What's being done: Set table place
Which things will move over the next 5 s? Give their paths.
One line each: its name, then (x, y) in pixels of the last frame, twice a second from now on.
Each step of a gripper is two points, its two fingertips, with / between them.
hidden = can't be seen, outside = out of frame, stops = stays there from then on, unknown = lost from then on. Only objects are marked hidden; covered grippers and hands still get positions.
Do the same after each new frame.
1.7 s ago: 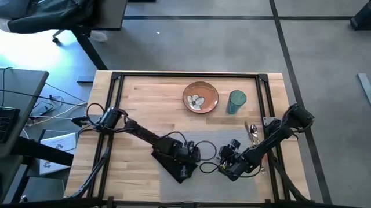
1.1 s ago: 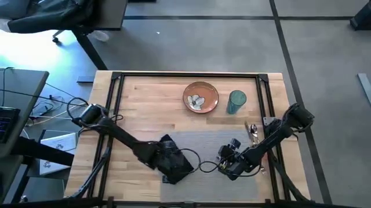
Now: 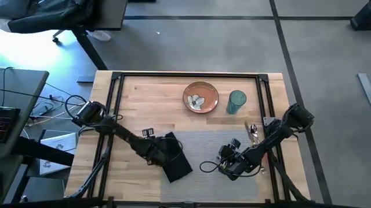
left gripper: (166, 157)/(165, 159) (170, 158)/(168, 160) (173, 159)/(171, 161) (177, 159)/(174, 161) (177, 161)/(174, 162) (173, 161)/(171, 163) (176, 161)/(174, 163) (177, 162)/(175, 164) (177, 162)/(175, 164) (176, 162)/(174, 164) (173, 162)/(171, 165)

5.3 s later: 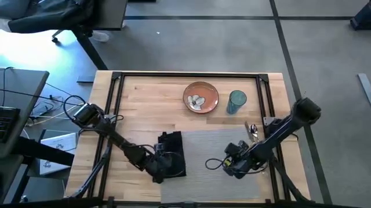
fork with orange handle: (259, 158) (259, 158) hidden hidden hidden (242, 160) (218, 157) (197, 149) (183, 146) (172, 149) (165, 150)
left gripper: (170, 163)/(168, 165) (163, 162)/(161, 165) (164, 162)/(162, 165) (164, 161)/(162, 165) (164, 161)/(162, 166) (164, 161)/(162, 166) (160, 158)/(159, 166) (154, 151)/(153, 160) (154, 147)/(154, 156) stops
right gripper: (225, 160)/(228, 167) (220, 160)/(223, 166) (241, 157)/(245, 164) (250, 157)/(254, 163) (251, 158)/(254, 161) (244, 158)/(246, 162) (219, 156)/(220, 159) (197, 147)/(199, 149) (182, 144)/(184, 146) (171, 145)/(174, 147) (169, 147)/(172, 149)

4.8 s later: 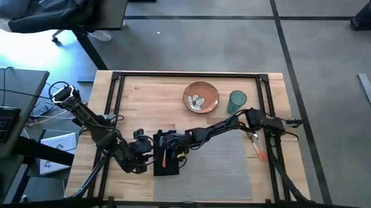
knife with orange handle: (252, 141) (252, 141) (252, 141) (252, 141) (252, 141) (252, 141) (252, 141) (251, 141) (251, 141) (244, 146) (238, 149)
right gripper: (164, 146)/(167, 147) (177, 147)/(180, 150) (191, 148)/(193, 154) (210, 141)/(213, 148) (232, 129)/(237, 137) (240, 129)/(246, 135) (242, 132)/(249, 133) (244, 134)/(248, 133) (244, 134)/(248, 133) (237, 136)/(240, 135) (231, 139)/(234, 138)

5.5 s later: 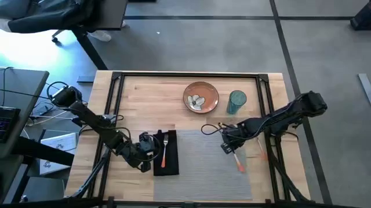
right gripper: (227, 142)/(230, 140) (225, 140)/(228, 139) (223, 139)/(230, 138) (228, 143)/(234, 144) (234, 146)/(239, 148) (231, 147)/(237, 150) (229, 149)/(234, 151) (228, 150)/(233, 151) (228, 150)/(232, 150) (230, 151)/(233, 149) (229, 154)/(232, 152)

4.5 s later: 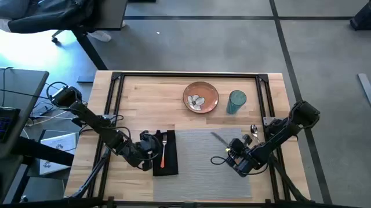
knife with orange handle: (228, 146) (228, 150) (228, 153) (228, 153) hidden (225, 164) stops
left gripper: (157, 144)/(155, 152) (158, 145)/(156, 153) (164, 147)/(162, 155) (183, 152)/(183, 161) (189, 154)/(189, 162) (189, 155)/(190, 162) stops
right gripper: (230, 151)/(233, 149) (229, 154)/(232, 152) (227, 155)/(231, 153) (222, 150)/(227, 148) (221, 150)/(226, 149) (220, 154)/(226, 153) (220, 156)/(225, 155) (220, 157)/(225, 155) (211, 153)/(218, 150) (214, 154)/(219, 152) (219, 155)/(222, 153)

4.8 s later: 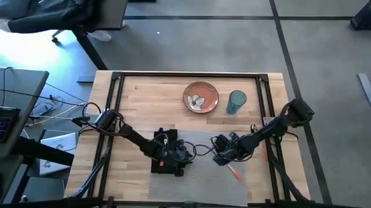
right gripper: (217, 155)/(221, 153) (221, 154)/(224, 153) (224, 154)/(227, 152) (227, 155)/(230, 154) (228, 160)/(231, 159) (227, 163)/(231, 162) (225, 164)/(228, 163) (224, 161)/(229, 160) (223, 155)/(228, 154) stops

